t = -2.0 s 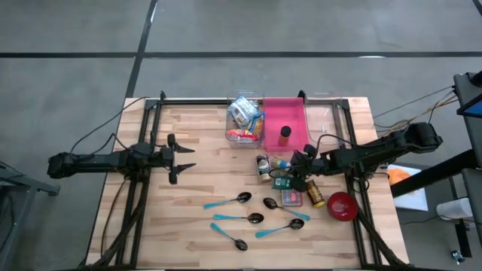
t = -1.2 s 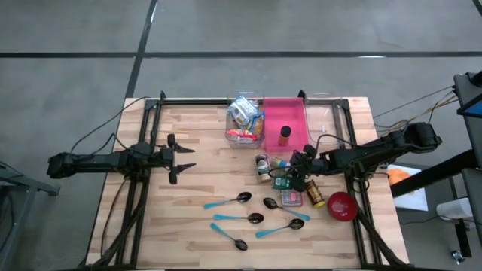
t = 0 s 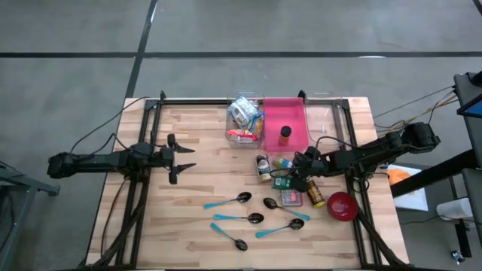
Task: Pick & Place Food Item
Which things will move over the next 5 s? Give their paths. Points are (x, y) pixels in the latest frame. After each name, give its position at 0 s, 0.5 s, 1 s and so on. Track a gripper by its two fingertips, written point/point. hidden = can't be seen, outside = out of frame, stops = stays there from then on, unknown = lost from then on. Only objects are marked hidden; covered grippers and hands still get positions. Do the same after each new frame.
blue-label spice jar with black cap: (285, 163) (285, 163) (285, 163) (285, 163) (282, 161) (285, 141) (288, 121) (290, 106) (289, 109) (288, 111) (288, 114)
robot's right gripper: (289, 174)/(295, 163) (289, 172)/(293, 164) (289, 172)/(293, 164) (289, 172)/(293, 165) (286, 171)/(290, 163) (283, 161)/(288, 152) (292, 130)/(299, 123) (290, 117)/(298, 113) (290, 121)/(298, 117) stops

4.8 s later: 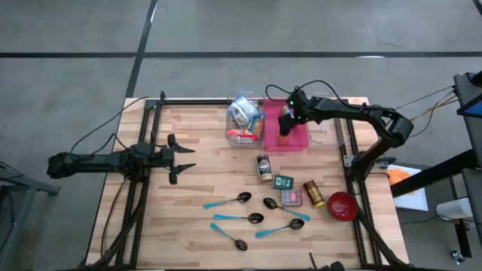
robot's right gripper: (287, 122)/(297, 118) (288, 121)/(298, 117) (286, 115)/(296, 110) (276, 137)/(284, 129) (268, 162)/(277, 155) (259, 173)/(269, 167) (257, 170)/(269, 165) (257, 171)/(268, 166) stops

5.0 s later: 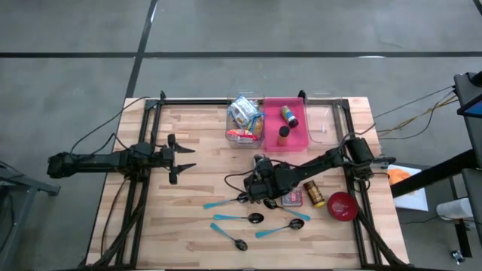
white-label spice jar with tan cap: (262, 167) (262, 166) (262, 166) (262, 166) (263, 166) (263, 166) (264, 160) (275, 143) (280, 118) hidden (274, 111)
robot's right gripper: (254, 174)/(268, 168) (256, 176)/(269, 171) (257, 176)/(268, 172) (257, 176)/(269, 172) (258, 176)/(269, 172) (259, 176)/(270, 171) (258, 172)/(269, 167) (274, 153)/(286, 147) (280, 127)/(293, 123) (274, 113)/(287, 110) (273, 117)/(284, 115)

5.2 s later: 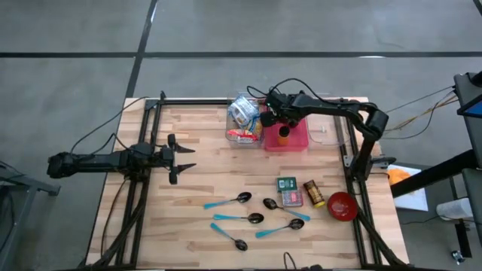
robot's right gripper: (272, 119)/(283, 117) (271, 123)/(282, 121) (271, 124)/(283, 122) (270, 124)/(284, 120) (268, 118)/(283, 115) (266, 115)/(281, 109) (267, 150)/(276, 134) (277, 181)/(279, 162) (289, 204)/(289, 185) (291, 210)/(291, 191) (291, 209)/(291, 191)

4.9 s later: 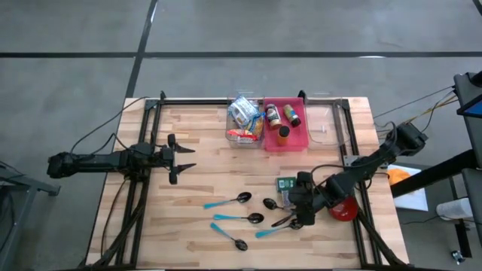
small box with pink label: (292, 198) (294, 199) (294, 199) (294, 199) (294, 199) (294, 199) (294, 199) (294, 199) (294, 199) (294, 199) (297, 175)
robot's right gripper: (291, 209)/(291, 191) (291, 211)/(291, 192) (290, 210)/(291, 192) (290, 212)/(290, 194) (291, 211)/(291, 194) (291, 210)/(291, 195) (291, 210)/(291, 195) (291, 209)/(291, 195) (291, 209)/(292, 195) (288, 210)/(290, 196) (285, 180)/(294, 170)

